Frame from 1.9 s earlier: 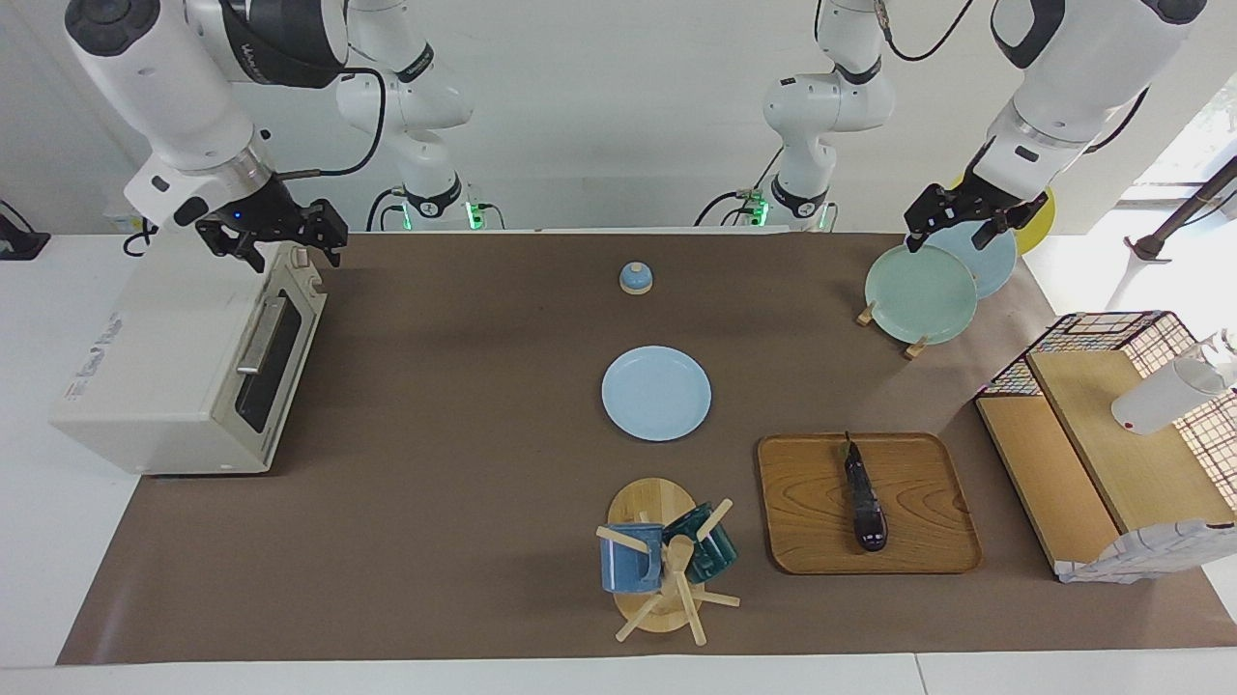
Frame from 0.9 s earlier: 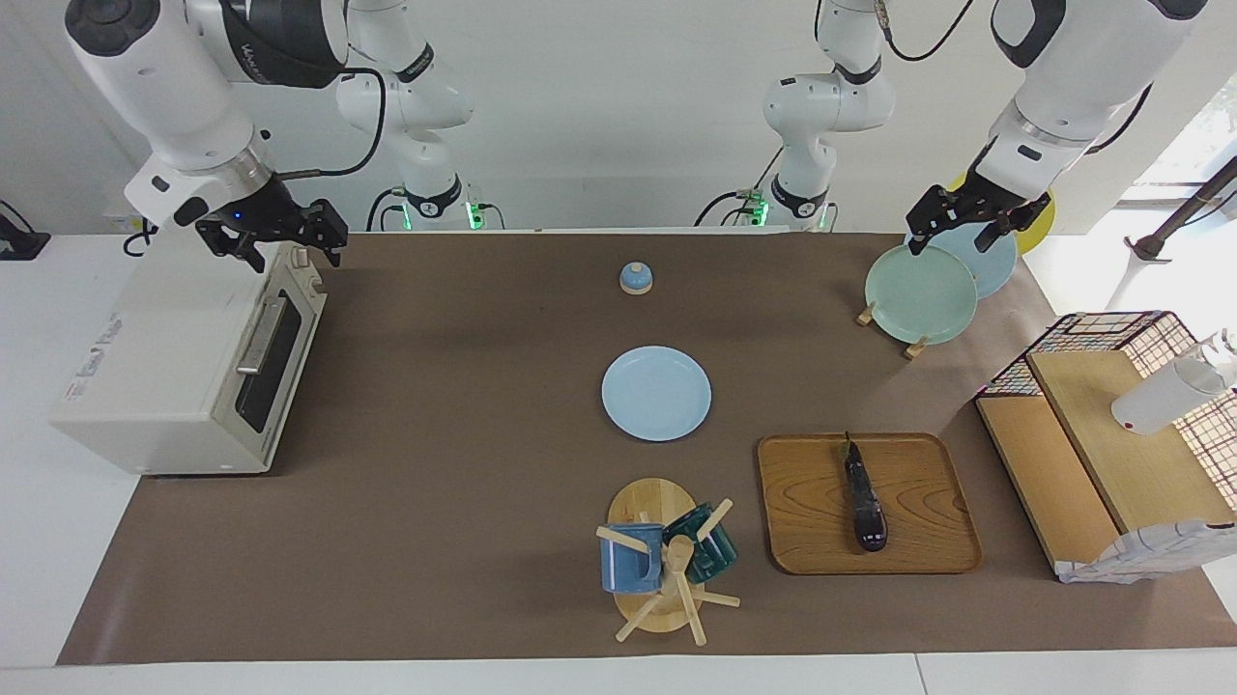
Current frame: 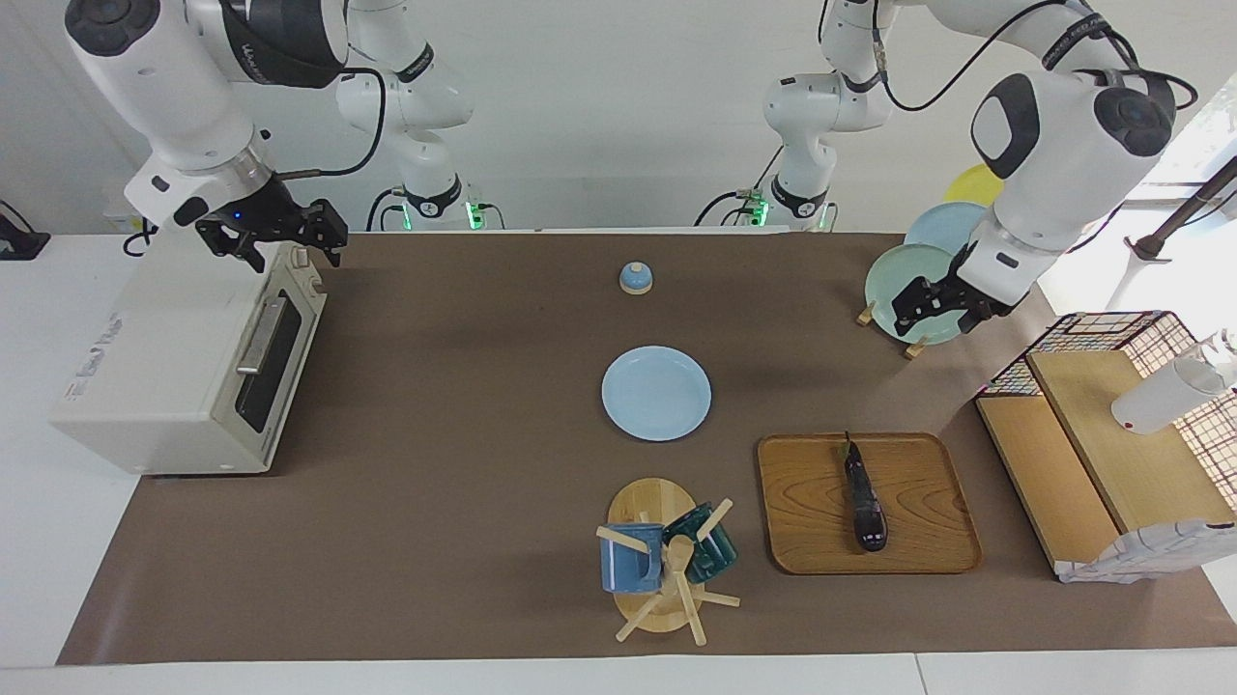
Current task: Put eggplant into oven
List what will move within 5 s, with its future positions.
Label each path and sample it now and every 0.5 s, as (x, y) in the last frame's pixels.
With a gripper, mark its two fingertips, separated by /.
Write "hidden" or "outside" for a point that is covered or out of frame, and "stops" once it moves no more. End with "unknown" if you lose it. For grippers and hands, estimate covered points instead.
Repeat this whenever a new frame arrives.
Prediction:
dark purple eggplant: (866, 500) (866, 500) (866, 500) (866, 500) (866, 500) (866, 500) (871, 457) (760, 404) (687, 381) (659, 377) (659, 381)
oven door with glass window: (273, 363) (273, 363) (273, 363) (273, 363) (273, 363) (273, 363) (273, 363) (274, 363) (294, 371) (321, 382) (335, 389)
robot's left gripper: (892, 371)/(950, 368) (853, 446)/(908, 444) (844, 477)/(898, 478) (837, 482)/(890, 485) (840, 483)/(881, 485) (852, 484)/(870, 486) (857, 442)/(875, 442) (749, 380)/(768, 380) (656, 363)/(673, 363) (647, 365)/(663, 365) (641, 366)/(671, 366)
robot's right gripper: (263, 268)/(334, 262) (263, 267)/(334, 262) (263, 268)/(334, 262) (263, 268)/(334, 262) (264, 268)/(334, 263) (278, 312)/(304, 310) (266, 328)/(266, 328) (271, 334)/(271, 334) (334, 352)/(335, 352) (379, 387)/(380, 387) (392, 406)/(393, 406)

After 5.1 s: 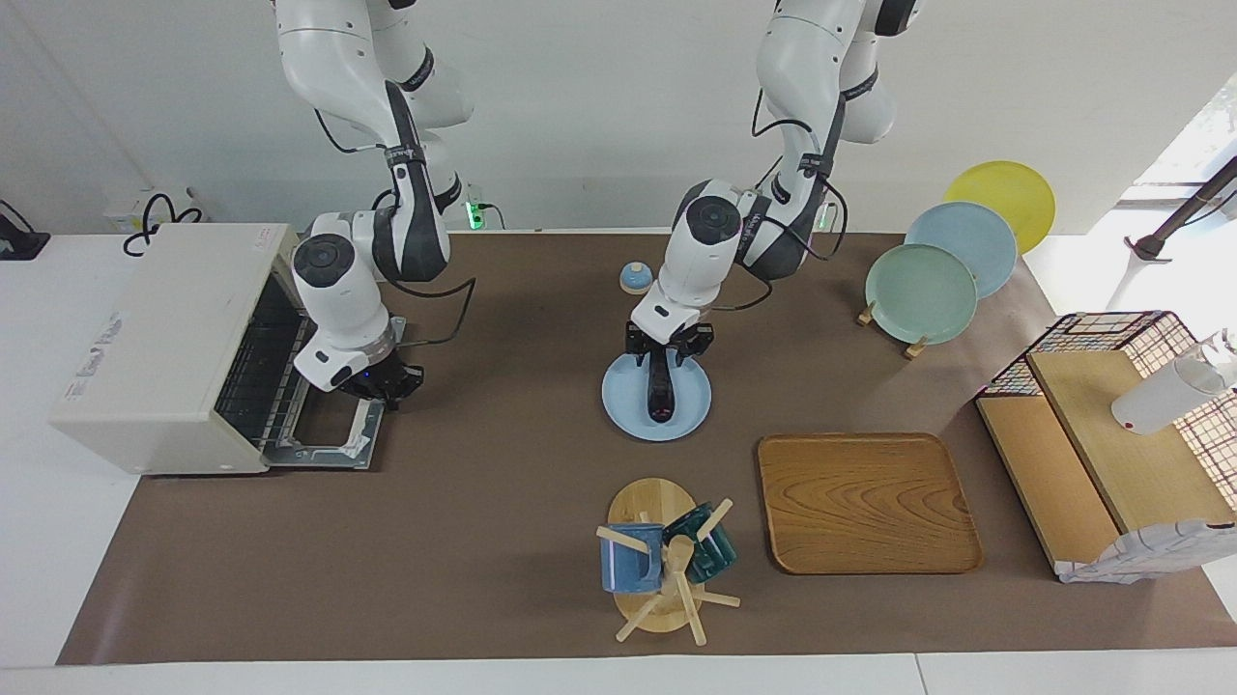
dark purple eggplant: (659, 382) (657, 382) (657, 382) (657, 382) (657, 382) (659, 381) (639, 379) (572, 367) (425, 343) (289, 353) (252, 369)
light blue plate: (655, 392) (655, 392) (655, 392) (655, 392) (655, 392) (658, 392) (641, 390) (581, 373) (442, 343) (308, 349) (272, 365)
robot's left gripper: (638, 365)/(679, 366) (701, 375)/(753, 371) (817, 376)/(872, 369) (894, 319)/(952, 315) (894, 271)/(954, 266) (886, 250)/(946, 247) (900, 247)/(962, 246) (913, 249)/(975, 247) stops
robot's right gripper: (396, 408)/(397, 408) (421, 400)/(460, 395) (555, 358)/(613, 349) (673, 368)/(727, 363) (689, 383)/(732, 378) (690, 392)/(716, 388) (684, 384)/(686, 383) (589, 367)/(590, 367) (469, 340)/(470, 341) (359, 346)/(360, 346) (318, 359)/(320, 359)

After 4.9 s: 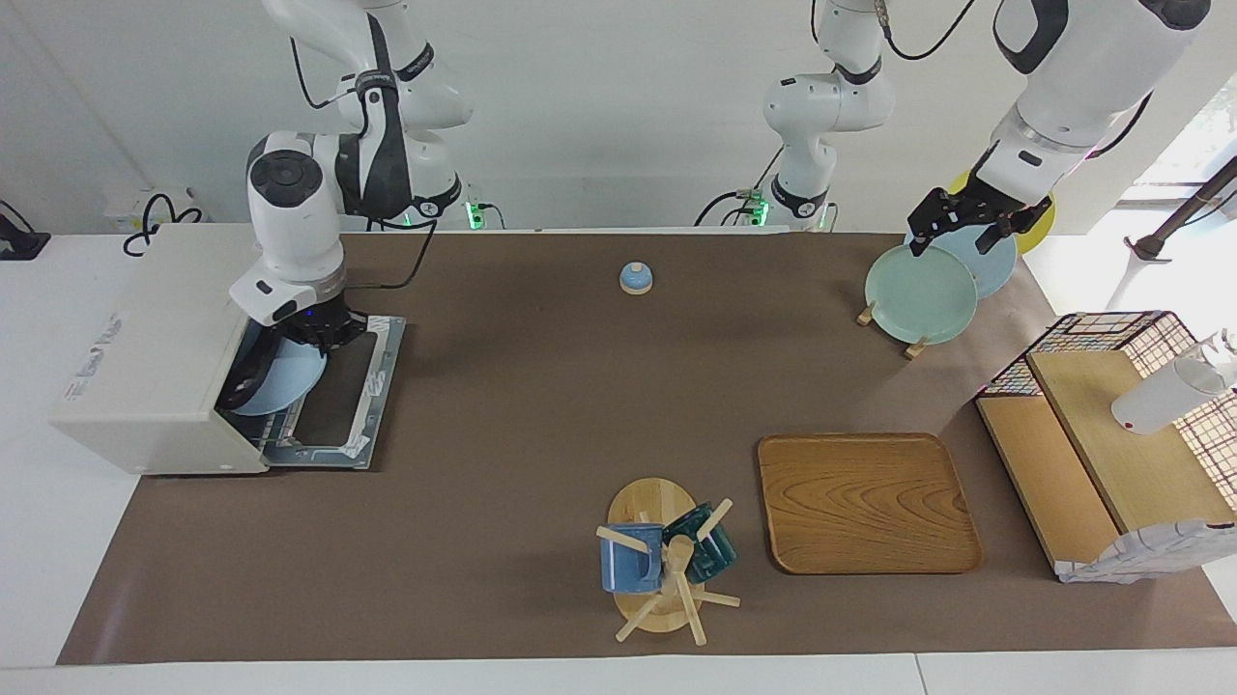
light blue plate: (273, 365) (269, 367) (269, 365) (274, 365) (276, 365) (276, 365) (276, 365) (276, 365) (259, 360) (236, 359) (224, 359)
oven door with glass window: (336, 390) (336, 390) (336, 390) (336, 390) (336, 390) (336, 390) (336, 390) (333, 388) (312, 378) (285, 368) (273, 363)
robot's right gripper: (317, 359)/(319, 358) (315, 359)/(323, 358) (319, 358)/(340, 357) (396, 376)/(396, 376) (411, 391)/(411, 391) (406, 391)/(406, 391) (393, 391)/(394, 391) (392, 390)/(393, 390) (363, 377)/(363, 377) (310, 354)/(311, 354) (256, 340)/(257, 340)

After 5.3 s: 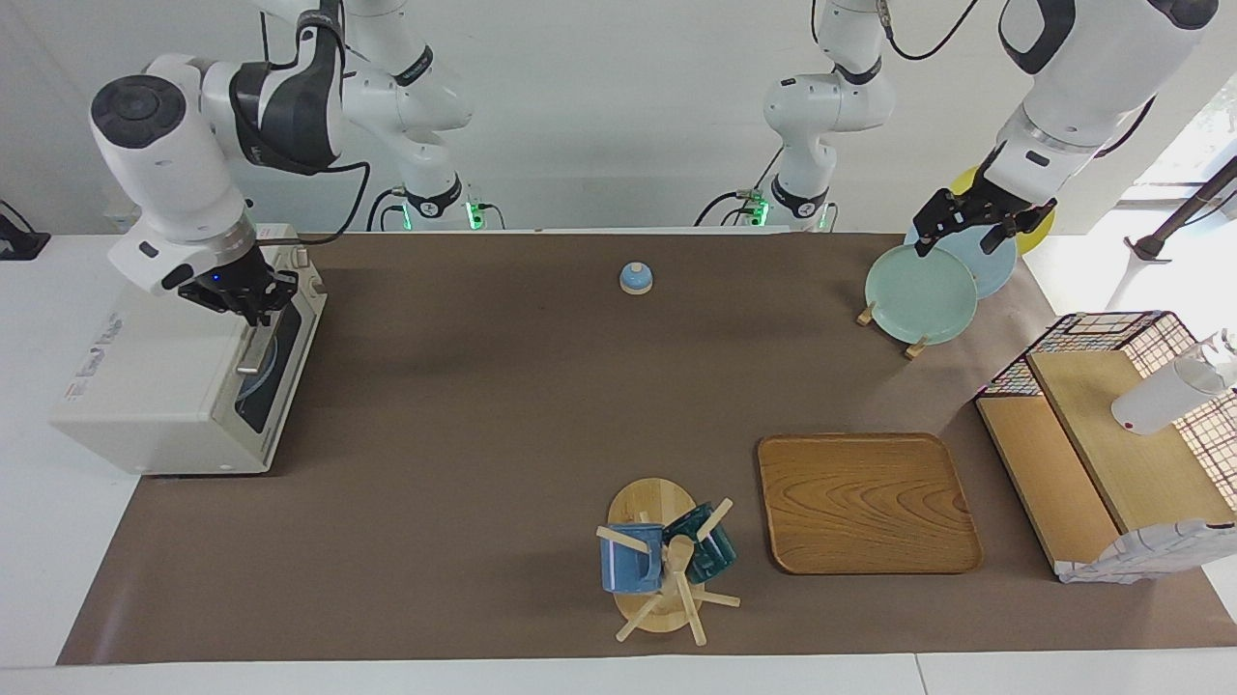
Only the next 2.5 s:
robot's right gripper: (253, 322)/(263, 322) (279, 309)/(339, 301) (276, 303)/(346, 293) (273, 301)/(344, 292) (267, 285)/(339, 279) (263, 277)/(335, 272)

